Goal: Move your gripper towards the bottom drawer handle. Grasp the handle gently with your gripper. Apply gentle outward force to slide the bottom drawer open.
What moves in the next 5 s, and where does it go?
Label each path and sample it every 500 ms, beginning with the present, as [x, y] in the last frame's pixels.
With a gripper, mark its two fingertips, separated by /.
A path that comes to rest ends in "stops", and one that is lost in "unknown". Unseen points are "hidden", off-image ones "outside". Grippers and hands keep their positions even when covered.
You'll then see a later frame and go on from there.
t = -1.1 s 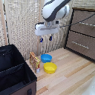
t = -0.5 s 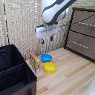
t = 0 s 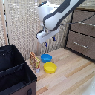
brown fabric drawer: [83, 45] [83, 45] [83, 45] [83, 45] [83, 45] [83, 45] [83, 45] [83, 45] [82, 46] [81, 47] [80, 48]
gripper: [54, 40]/[47, 45] [56, 40]/[50, 46] [58, 41]/[53, 48] [61, 42]/[57, 49] [67, 43]/[64, 51] [72, 43]/[70, 50] [78, 42]/[76, 49] [81, 42]/[79, 49] [80, 44]/[80, 46] [77, 45]/[77, 46] [70, 47]/[70, 48]

